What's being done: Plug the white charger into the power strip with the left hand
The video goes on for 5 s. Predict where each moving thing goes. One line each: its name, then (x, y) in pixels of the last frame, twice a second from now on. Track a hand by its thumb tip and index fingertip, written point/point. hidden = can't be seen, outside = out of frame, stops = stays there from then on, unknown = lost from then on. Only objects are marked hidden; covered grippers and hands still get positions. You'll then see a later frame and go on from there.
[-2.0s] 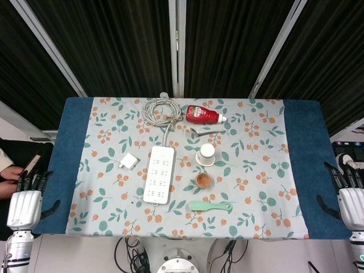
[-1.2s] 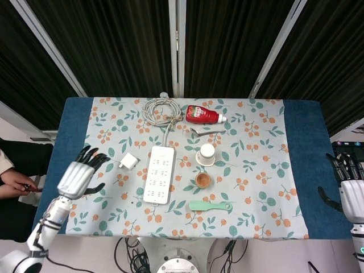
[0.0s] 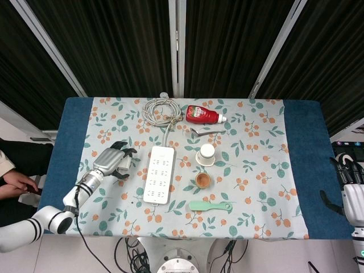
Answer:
white charger: (125, 163) (118, 170) (118, 171) (118, 171) (118, 169) (118, 169) (118, 168) (107, 163) (114, 168) (115, 166) (118, 167)
left robot hand: (129, 175)/(136, 152) (117, 180)/(122, 156) (115, 179)/(119, 154) (117, 185)/(121, 160) (118, 186)/(122, 161) (118, 179)/(121, 157) (117, 176)/(117, 161) (104, 169)/(104, 159) (109, 172)/(112, 163) (110, 170)/(113, 160) (112, 170)/(116, 160)
right robot hand: (321, 191)/(330, 158) (320, 192)/(330, 159) (320, 192)/(330, 158) (320, 192)/(329, 159) (321, 193)/(330, 160) (320, 193)/(330, 160) (322, 193)/(332, 160) (324, 194)/(335, 162) stops
person's left hand: (36, 183)/(38, 191) (36, 183)/(39, 188) (34, 184)/(36, 189) (43, 178)/(41, 184) (44, 175)/(42, 181) (35, 185)/(34, 192) (31, 184)/(29, 193) stops

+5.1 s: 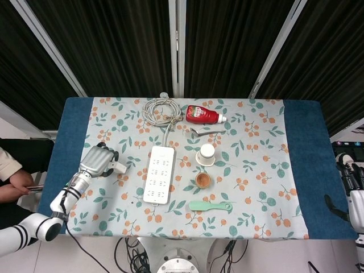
white charger: (118, 167) (119, 168) (119, 168) (120, 168) (120, 168) (122, 169) (133, 168) (147, 166) (148, 166) stops
left robot hand: (113, 169)/(116, 160) (113, 171)/(120, 155) (119, 172)/(123, 156) (121, 176)/(126, 163) (121, 174)/(124, 163) (123, 174)/(125, 165) (133, 174)/(136, 164) (147, 172)/(151, 162) (152, 173)/(155, 163) stops
right robot hand: (326, 195)/(337, 163) (328, 195)/(338, 165) (337, 188)/(349, 156) (333, 188)/(345, 154) (332, 188)/(343, 155) (332, 188)/(343, 155) (330, 187)/(342, 154) (330, 187)/(341, 154) (331, 187)/(342, 154) (333, 188)/(344, 154) (334, 188)/(346, 155)

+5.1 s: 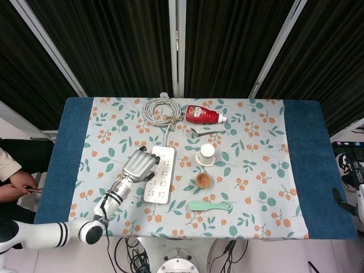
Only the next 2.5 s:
left robot hand: (154, 174)/(157, 164) (153, 175)/(157, 165) (154, 175)/(157, 165) (154, 175)/(157, 165) (154, 176)/(159, 163) (153, 177)/(163, 156)

